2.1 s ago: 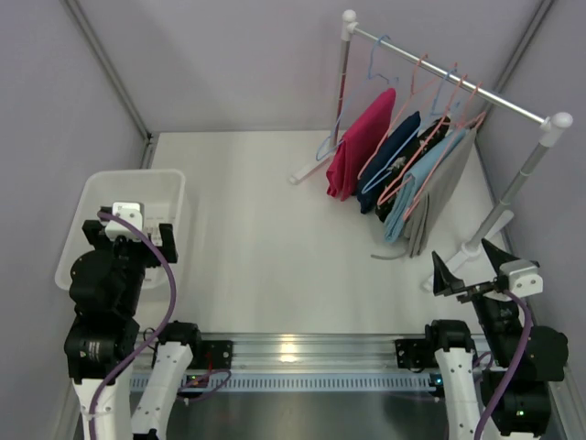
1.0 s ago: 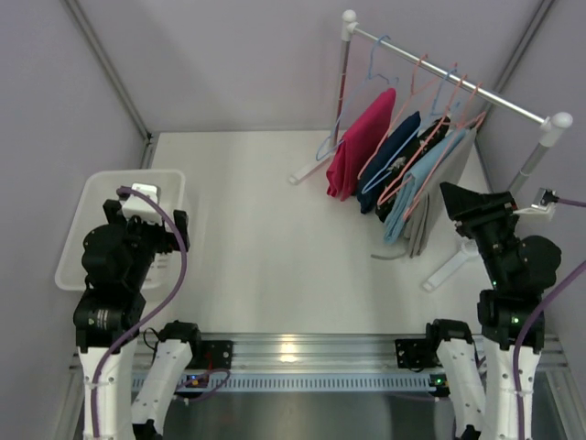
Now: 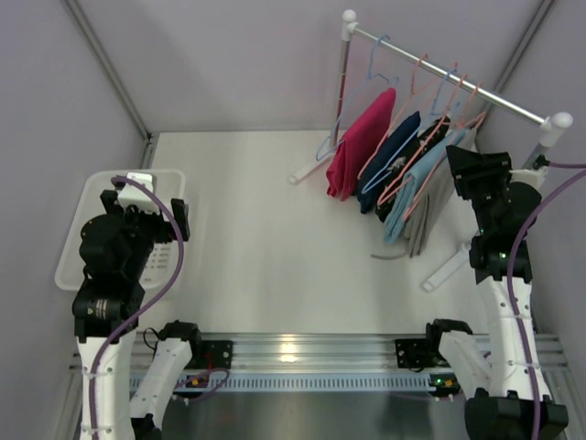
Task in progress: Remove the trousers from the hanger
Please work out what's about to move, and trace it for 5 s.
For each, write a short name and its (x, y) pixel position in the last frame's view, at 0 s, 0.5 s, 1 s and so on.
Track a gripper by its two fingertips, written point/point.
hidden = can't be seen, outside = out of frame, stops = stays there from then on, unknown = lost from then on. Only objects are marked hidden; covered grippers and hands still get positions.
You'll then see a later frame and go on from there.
grey trousers: (435, 191) (433, 191) (432, 194) (436, 192) (435, 191) (437, 195) (436, 204) (438, 209) (418, 232) (366, 273) (359, 239)
pink wire hanger: (451, 148) (449, 148) (448, 150) (450, 151) (450, 150) (453, 151) (460, 159) (462, 181) (444, 220) (411, 247) (396, 174)
robot's left gripper: (143, 200)/(185, 205) (146, 199)/(187, 203) (145, 199)/(186, 203) (144, 200)/(185, 204) (144, 200)/(185, 204) (144, 200)/(185, 204) (144, 199)/(186, 203) (146, 195)/(187, 199) (146, 199)/(187, 202) (149, 202)/(190, 205) (162, 203)/(200, 211)
robot's right gripper: (449, 147)/(452, 156) (431, 135)/(435, 143) (427, 144)/(430, 149) (428, 155)/(432, 164) (426, 160)/(429, 165) (422, 160)/(422, 160) (435, 158)/(435, 158) (433, 182)/(433, 182) (420, 249)/(420, 249) (405, 292)/(405, 292) (416, 204)/(416, 204)

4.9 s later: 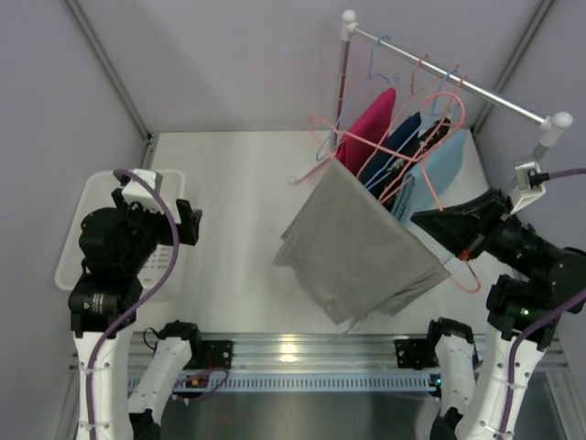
grey trousers: (355, 249) (363, 200) (308, 219) (313, 211) (276, 213) (281, 211) (279, 209) (273, 206) (274, 207) (272, 207) (277, 208)
pink wire hanger: (403, 183) (353, 134) (299, 136) (283, 134) (257, 130) (256, 130) (255, 129) (254, 129) (253, 130) (249, 133) (249, 135)
robot's left gripper: (160, 203)/(199, 210) (164, 202)/(202, 209) (171, 208)/(208, 223) (202, 198)/(232, 214) (248, 191)/(270, 216) (255, 184)/(279, 210) (258, 185)/(280, 213) (262, 190)/(283, 219) (263, 193)/(270, 201) (264, 193)/(277, 213) (267, 194)/(273, 202)
robot's right gripper: (414, 212)/(414, 212) (351, 172)/(351, 172) (291, 155)/(291, 155) (260, 142)/(260, 142) (238, 146)/(238, 146) (238, 147)/(238, 147) (236, 148)/(236, 148) (236, 148)/(236, 148) (235, 149)/(235, 149) (234, 153)/(234, 153) (232, 155)/(232, 155)

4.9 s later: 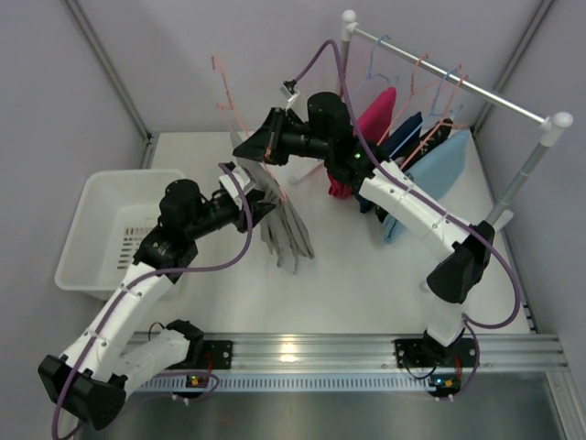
grey trousers: (277, 207) (273, 213) (269, 214) (223, 178) (152, 175) (111, 207) (135, 208) (127, 232) (134, 240) stops
pink wire hanger: (249, 135) (252, 144) (263, 160) (276, 182) (274, 186) (271, 185) (267, 182) (292, 174) (385, 173) (459, 205) (489, 216)
robot's left gripper: (266, 195)/(274, 205) (262, 190)/(262, 190) (237, 164)/(237, 164) (191, 98)/(191, 98) (82, 75)/(82, 75) (40, 167)/(40, 167) (74, 176)/(74, 176) (88, 203)/(102, 201) (92, 197)/(134, 191) (95, 190)/(137, 183) (95, 184)/(137, 176)
robot's right gripper: (232, 155)/(232, 155) (244, 158)/(244, 158) (266, 175)/(266, 175) (273, 198)/(273, 198) (271, 200)/(271, 200) (268, 198)/(268, 198) (266, 196)/(266, 196) (282, 186)/(282, 186) (388, 190)/(388, 190) (445, 230)/(445, 230) (475, 232)/(475, 232)

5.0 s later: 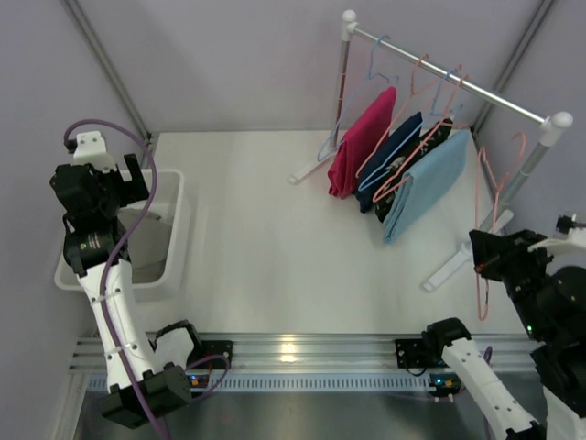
pink wire hanger: (490, 216) (490, 193) (493, 169) (494, 179) (494, 187) (496, 180) (501, 185) (507, 183) (508, 183) (504, 183) (499, 181)
robot's left gripper: (95, 183)/(136, 176) (95, 183)/(138, 176) (103, 184)/(144, 177) (112, 188)/(152, 182) (118, 189)/(157, 185) (112, 180)/(154, 178) (114, 177)/(155, 175) (114, 181)/(155, 178) (117, 184)/(157, 180) stops
robot's right gripper: (473, 228)/(473, 228) (473, 202)/(473, 202) (476, 175)/(476, 175) (473, 187)/(473, 187) (471, 199)/(472, 199) (452, 195)/(475, 209) (455, 203)/(474, 208) (411, 159)/(420, 167) (403, 145)/(409, 151) (409, 140)/(414, 144) (415, 141)/(417, 143)

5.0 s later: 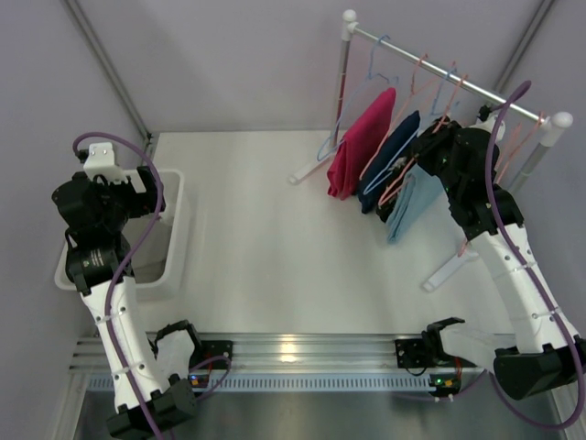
light blue trousers: (422, 184) (418, 183) (428, 198) (433, 192) (424, 206) (398, 219) (331, 248) (309, 201) (272, 173) (246, 162) (259, 160)
pink wire hanger: (429, 144) (428, 145) (448, 150) (453, 152) (450, 180) (429, 213) (384, 211) (317, 162) (274, 118) (242, 107) (251, 103)
robot's left gripper: (119, 187)/(158, 184) (119, 187)/(158, 184) (117, 185)/(157, 182) (115, 184)/(156, 180) (116, 183)/(156, 179) (115, 185)/(156, 181) (116, 186)/(157, 182) (134, 185)/(174, 188) (147, 175)/(185, 185) (178, 155)/(212, 173) (218, 167)/(250, 185)
robot's right gripper: (414, 141)/(417, 143) (418, 144)/(418, 144) (438, 144)/(438, 144) (444, 145)/(444, 145) (443, 173)/(443, 173) (417, 207)/(417, 207) (395, 214)/(395, 214) (314, 159)/(314, 159) (261, 107)/(261, 107) (231, 97)/(231, 97) (241, 95)/(241, 95)

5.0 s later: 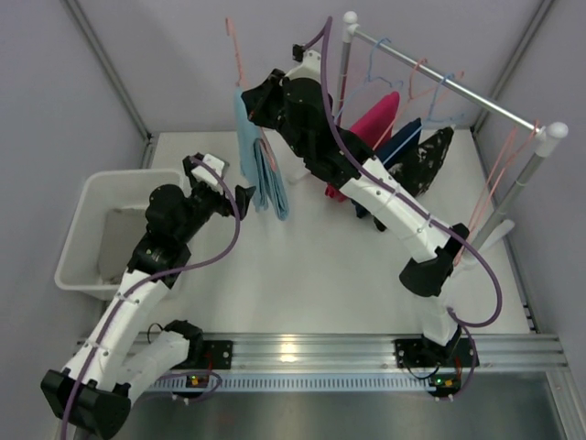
light blue trousers: (260, 159) (259, 154) (261, 156) (260, 161) (256, 164) (239, 140) (192, 103) (99, 146) (72, 247) (139, 244) (145, 233)
pink wire hanger: (252, 103) (252, 97) (250, 99) (248, 104) (256, 116) (264, 148) (262, 170) (262, 167) (266, 168) (272, 166) (342, 151)
robot's left gripper: (220, 168)/(253, 186) (233, 164)/(263, 175) (231, 155)/(262, 163) (240, 146)/(249, 147) (237, 136)/(241, 136) (216, 92)/(220, 93) (145, 43)/(150, 42) (35, 114)/(40, 112) (36, 213)/(40, 210) (107, 210)/(111, 209) (99, 185)/(137, 176)
robot's right gripper: (242, 95)/(242, 95) (242, 90)/(242, 90) (239, 92)/(239, 92) (238, 97)/(238, 97) (254, 108)/(254, 108) (260, 144)/(260, 144) (258, 167)/(258, 167) (258, 160)/(258, 160) (261, 162)/(261, 162) (268, 158)/(268, 158) (357, 146)/(357, 146)

